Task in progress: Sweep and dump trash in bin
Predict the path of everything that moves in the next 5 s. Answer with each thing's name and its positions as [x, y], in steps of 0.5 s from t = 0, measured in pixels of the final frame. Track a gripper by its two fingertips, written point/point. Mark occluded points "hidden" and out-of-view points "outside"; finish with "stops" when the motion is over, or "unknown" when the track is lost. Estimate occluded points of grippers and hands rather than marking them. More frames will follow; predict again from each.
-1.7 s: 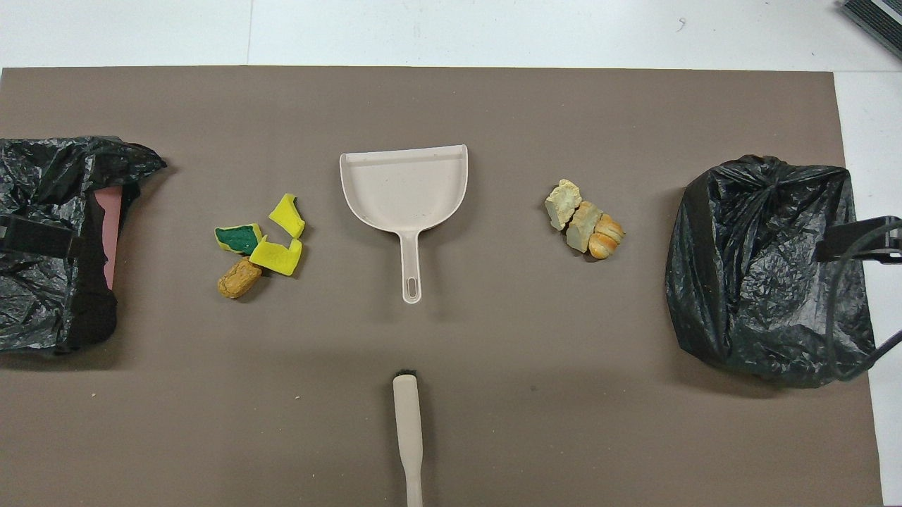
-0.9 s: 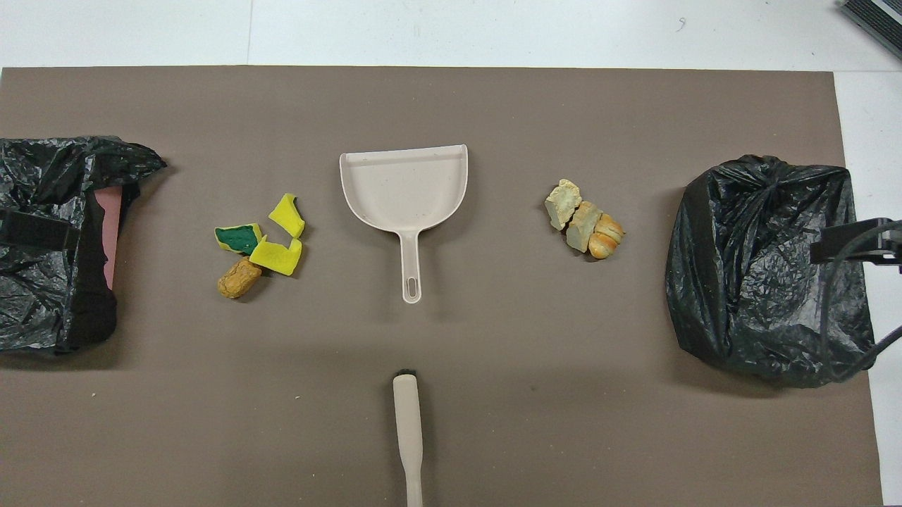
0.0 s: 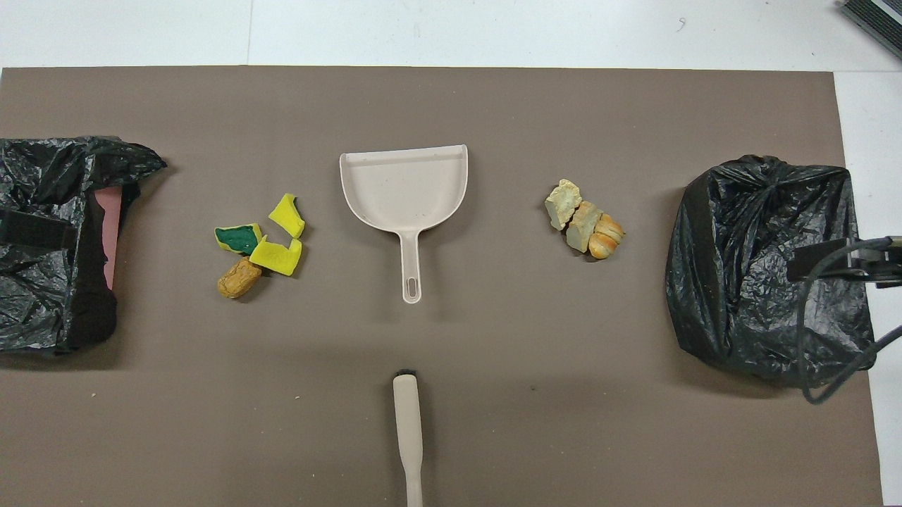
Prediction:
robot's left gripper: [65, 237]/outside [68, 237]/outside [68, 237]/outside [71, 237]/outside [91, 246]/[8, 229] [156, 309]/[77, 287] [192, 385]/[116, 360] [221, 413]/[147, 389] stops
robot's right gripper: [877, 276]/[794, 270] [877, 276]/[794, 270] [859, 279]/[778, 274] [790, 260]/[717, 260] [673, 230]/[608, 237] [573, 225]/[515, 229] [522, 235]/[466, 240] [451, 254]/[399, 262] [444, 259]/[392, 267] [427, 266]/[400, 271] [428, 260]/[410, 262]

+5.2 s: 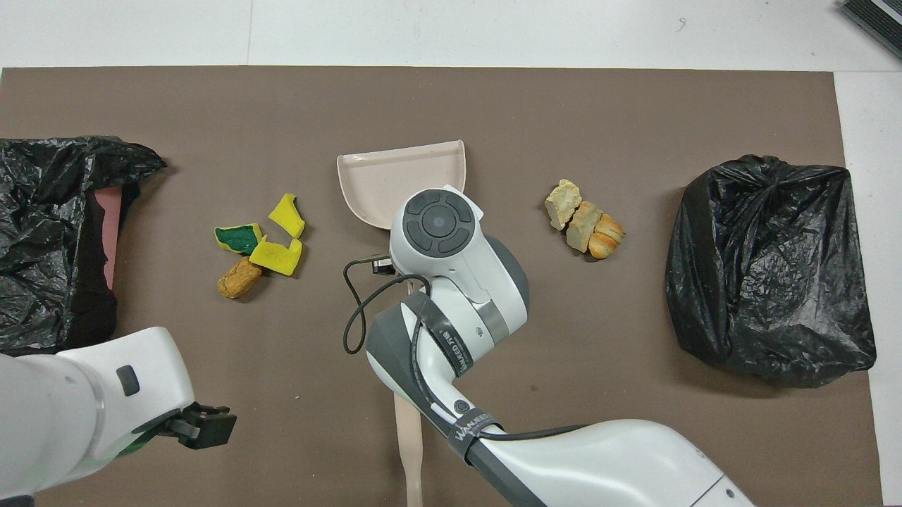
beige dustpan: [403, 196] [428, 160] [477, 193] [487, 215] [486, 227] [485, 230] [485, 230] [480, 229] [459, 234] [416, 249] [390, 258]
beige hand brush: [410, 448] [410, 448] [410, 448] [410, 448] [410, 448] [421, 449] [422, 450] [356, 387] [298, 352] [222, 326] [180, 307]
robot's left gripper: [220, 414]/[146, 390] [273, 432]/[202, 408] [355, 465]/[289, 443] [429, 488]/[370, 471] [446, 502]/[393, 491] [431, 506]/[405, 503] [418, 487]/[402, 486] [340, 401]/[323, 403] [257, 367]/[239, 371] [197, 354]/[180, 360] [210, 331]/[195, 336]
robot's right gripper: [441, 245]/[423, 249] [506, 230]/[490, 241] [563, 218]/[556, 235] [573, 226]/[570, 244] [569, 231]/[566, 249] [569, 231]/[566, 249] [569, 232]/[566, 249] [560, 230]/[557, 248] [509, 245]/[504, 263] [477, 257]/[472, 274] [469, 272]/[465, 289]

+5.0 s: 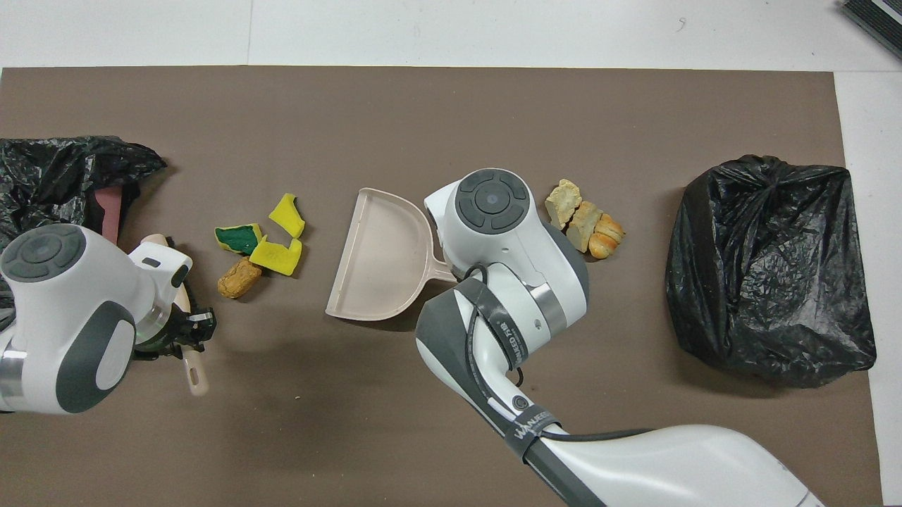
beige dustpan: [390, 258] [390, 260] [396, 261] [396, 261] [396, 262] [396, 262] [396, 262] [396, 262] [396, 262] [417, 254] [520, 243]
beige hand brush: [176, 310] [218, 285] [294, 289] [303, 289] [278, 240] [258, 220] [272, 248] [315, 275] [301, 277] [283, 281] [302, 309]
small yellow sponge piece: [287, 215] [287, 215] [334, 209] [342, 208] [342, 211] [342, 211] [342, 211] [381, 221] [396, 225] [415, 216] [513, 200]
green-topped sponge piece: [238, 238] [248, 238] [328, 245] [338, 245] [377, 249] [381, 249] [381, 249] [393, 260] [397, 263] [417, 255] [517, 243]
large notched yellow sponge piece: [276, 256] [280, 256] [350, 267] [359, 270] [391, 280] [393, 280] [393, 280] [393, 291] [393, 294] [413, 286] [514, 278]
brown oblong nugget: [240, 277] [249, 277] [319, 291] [327, 293] [356, 303] [358, 304] [358, 304] [358, 304] [358, 304] [375, 295] [470, 287]
robot's left gripper: [209, 333]/[193, 339] [233, 320]/[217, 323] [311, 327]/[296, 326] [359, 320]/[344, 319] [282, 287]/[266, 285] [251, 262]/[236, 258] [261, 290]/[247, 285] [312, 319]/[299, 313] [292, 320]/[278, 313] [279, 324]/[263, 321] [309, 349]/[292, 349]
robot's right gripper: [469, 272]/[465, 290] [471, 274]/[465, 291] [477, 277]/[471, 294] [479, 280]/[474, 297] [480, 280]/[474, 297] [479, 281]/[473, 298] [479, 281]/[472, 298] [477, 283]/[471, 300] [478, 283]/[471, 299] [491, 273]/[484, 290] [626, 269]/[618, 289]

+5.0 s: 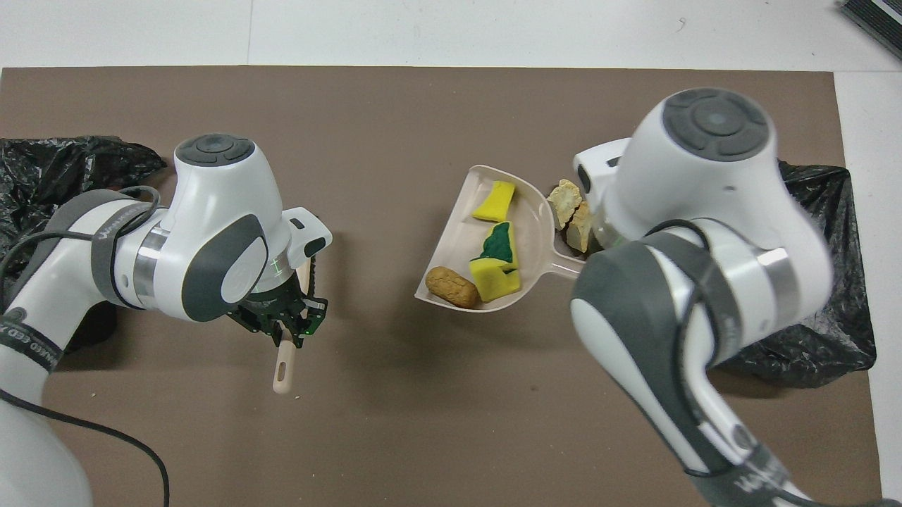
beige dustpan: [500, 244] [694, 234] [811, 248] [865, 267] [863, 282] [862, 288] [849, 289] [836, 289] [806, 289] [708, 284] [598, 254]
beige hand brush: [295, 301] [368, 373] [403, 416] [419, 436] stops
small yellow sponge piece: [495, 201] [677, 185] [786, 200] [832, 222] [814, 240] [779, 252] [771, 257] [768, 261] [768, 261] hidden [768, 261]
green-topped sponge piece: [499, 244] [684, 233] [804, 245] [858, 264] [842, 281] [837, 289] [807, 297] [782, 303] hidden hidden [781, 301]
large notched yellow sponge piece: [495, 279] [684, 273] [808, 286] [865, 302] [844, 318] [830, 326] [812, 331] [798, 334] hidden hidden [798, 334]
brown oblong nugget: [452, 287] [632, 280] [756, 299] [794, 319] [765, 328] [754, 327] [754, 327] [754, 327] [754, 327] hidden [754, 327]
robot's left gripper: [302, 343]/[285, 343] [378, 416]/[362, 416] [423, 481]/[407, 482] [432, 488]/[416, 489] [447, 470]/[404, 476] [403, 352]/[345, 356] [293, 256]/[225, 250] [160, 231]/[78, 218] [96, 227]/[12, 213] [82, 235]/outside [82, 236]/outside
robot's right gripper: [607, 268]/[599, 288] [821, 269]/[813, 291] outside outside outside outside outside outside outside [836, 309]/[826, 335] [693, 315]/[674, 332]

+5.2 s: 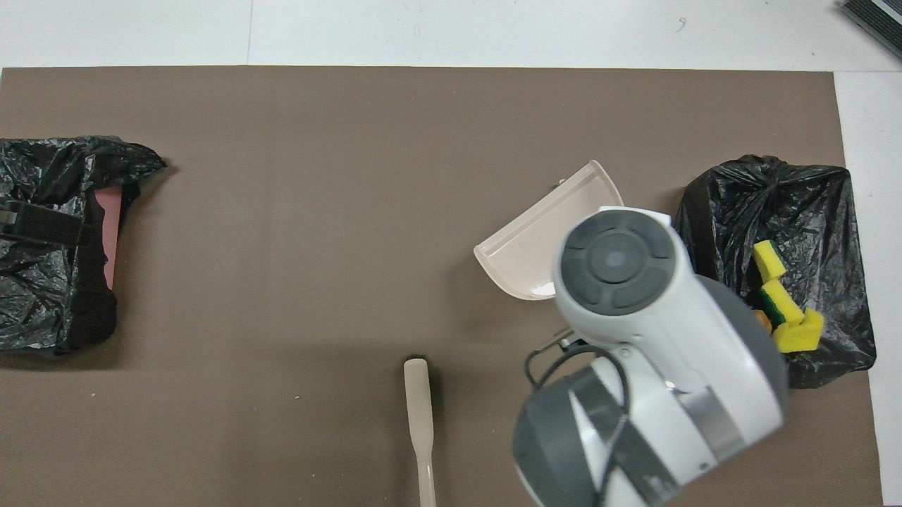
beige dustpan: [562, 244] [478, 201] [414, 181] [403, 176] [394, 172] stops
robot's left gripper: [81, 236]/outside [81, 236]/outside [81, 236]/outside [81, 236]/outside [90, 253]/[5, 237] [66, 262]/outside [118, 236]/[36, 220] [271, 206]/[206, 190] [375, 213]/[317, 205] [410, 231]/[357, 223] [422, 243]/[372, 236]
robot's right gripper: [636, 314]/[615, 328] [505, 277]/[484, 282] [420, 254]/[400, 256] [411, 237]/[392, 238] [412, 238]/[384, 240] [439, 268]/[382, 274] [456, 372]/[397, 382] [454, 464]/[396, 478] [460, 471]/[407, 484] [447, 480]/[414, 488] [437, 483]/[422, 486]

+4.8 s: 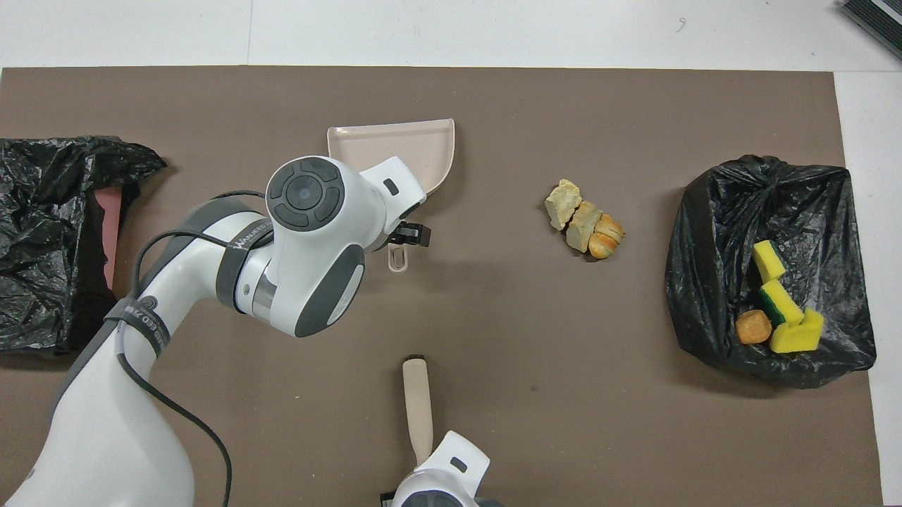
beige dustpan: [393, 172] [394, 172] [400, 171] [404, 181] [397, 201] [396, 235] [394, 266] stops
beige hand brush: [421, 434] [463, 417] [501, 398] [564, 355] [634, 302] [648, 258] [611, 251] [535, 273] [483, 297] [498, 294] [552, 255]
pale ragged bread piece: [562, 203] [562, 203] [562, 203] [562, 203] [562, 203] [562, 203] [542, 194] [502, 188] stops
pale bread chunk with crust: [584, 227] [584, 227] [584, 227] [584, 227] [584, 227] [584, 227] [555, 223] [481, 235] [425, 257] [400, 268] [397, 268]
striped golden croissant piece: [606, 237] [606, 237] [606, 237] [606, 237] [606, 237] [606, 237] [573, 237] [498, 253] [441, 285] [416, 301] [414, 301]
robot's left gripper: [414, 241]/[363, 232] [429, 243]/[382, 238] [405, 234]/[389, 230] [365, 248]/[350, 238] [338, 258]/[328, 243] [319, 262]/[317, 245] [312, 292]/[310, 273] [309, 304]/[304, 275] [311, 292]/[308, 275] stops
robot's right gripper: [437, 483]/[423, 486] [452, 480]/[437, 481] [534, 437]/[518, 438] [617, 375]/[601, 377] [678, 311]/[662, 316] [676, 283]/[662, 289] [633, 285]/[620, 291] [558, 307]/[546, 312] [504, 338]/[492, 343] [507, 346]/[494, 351] [596, 280]/[582, 287]

